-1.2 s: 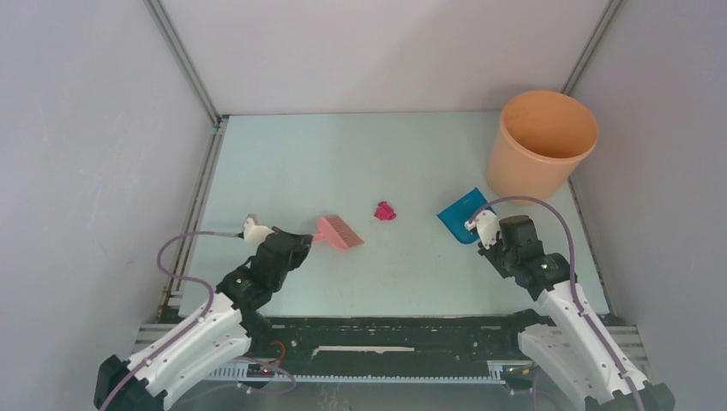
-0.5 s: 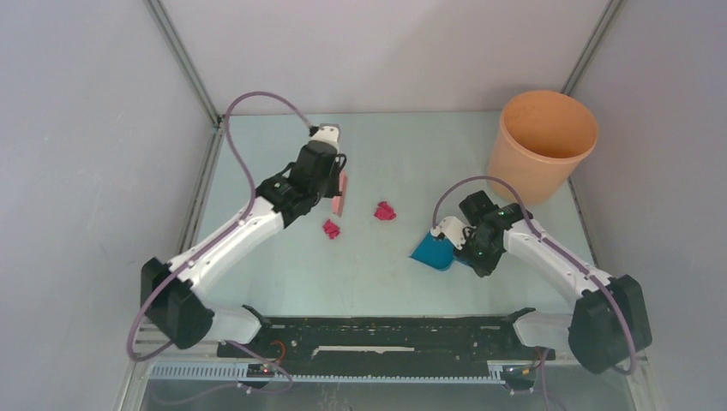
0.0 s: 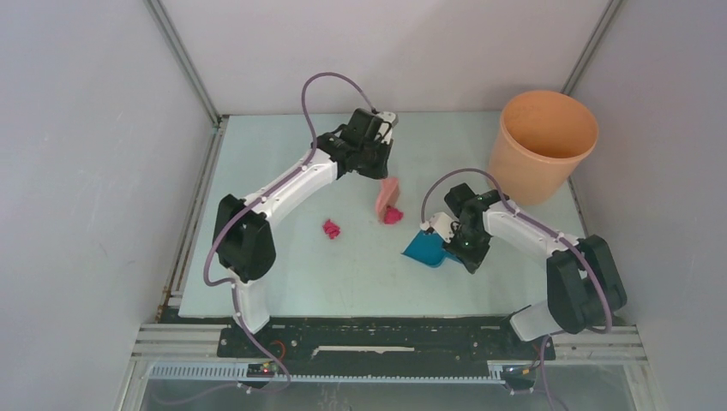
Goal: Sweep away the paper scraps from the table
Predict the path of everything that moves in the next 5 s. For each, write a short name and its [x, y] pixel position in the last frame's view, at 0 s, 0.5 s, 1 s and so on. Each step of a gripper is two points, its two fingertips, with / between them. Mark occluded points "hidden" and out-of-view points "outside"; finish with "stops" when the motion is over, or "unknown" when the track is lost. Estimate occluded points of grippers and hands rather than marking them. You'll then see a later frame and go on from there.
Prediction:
pink hand brush: [387, 194] [415, 227] [354, 198] [320, 211] [340, 226] [388, 243] [393, 237] [382, 226] [371, 250] [376, 267] [381, 280]
blue dustpan: [431, 250] [428, 249] [422, 256] [413, 260] [410, 261] [412, 261] [420, 262] [426, 245] [455, 216] [507, 165] [562, 115]
larger magenta paper scrap: [392, 215] [431, 252] [420, 255] [412, 259] [410, 260] [414, 261] [423, 263] [431, 248] [461, 221] [512, 169] [560, 120]
smaller magenta paper scrap: [331, 229] [331, 229] [331, 229] [331, 229] [343, 238] [400, 265] [410, 267] [417, 254] [445, 227] [500, 170] [552, 117]
robot's left gripper: [386, 176]/[386, 176] [411, 201]/[411, 201] [354, 178]/[354, 178] [314, 188]/[314, 188] [358, 204]/[358, 204] [391, 213]/[391, 213] [391, 208]/[391, 208] [372, 197]/[372, 197] [358, 225]/[358, 225] [367, 243]/[367, 243] [364, 254]/[364, 254]
robot's right gripper: [472, 269]/[473, 266] [466, 269]/[468, 266] [463, 277]/[464, 274] [455, 280]/[456, 277] [453, 280]/[455, 276] [454, 281]/[455, 277] [461, 283]/[462, 280] [467, 275]/[469, 271] [496, 257]/[498, 253] [538, 198]/[543, 196] [602, 163]/[607, 160]

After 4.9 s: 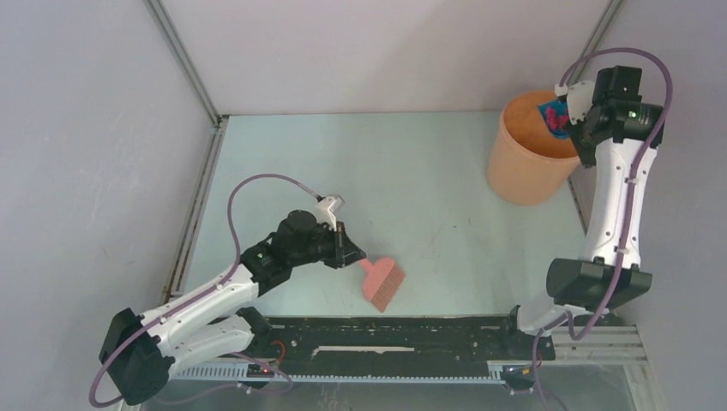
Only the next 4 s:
pink hand brush: [381, 280] [381, 280] [376, 283] [376, 282] [385, 270] [393, 277] [401, 280] stops
blue dustpan: [559, 119] [587, 78] [592, 91] [582, 71] [473, 209] [460, 286] stops
robot's left gripper: [364, 254]/[364, 254] [362, 255]/[362, 255] [358, 257]/[358, 257] [358, 257]/[358, 257] [363, 246]/[363, 246] [368, 253]/[368, 253] [350, 262]/[375, 257] [324, 224]/[356, 228] [272, 207]/[307, 208]
robot's right gripper: [593, 164]/[599, 161] [629, 120]/[632, 115] [641, 116]/[642, 111] [624, 125]/[628, 120] [518, 243]/[520, 239] [507, 309]/[508, 305] [492, 310]/[500, 284] [483, 246]/[510, 227] [465, 211]/[494, 201]

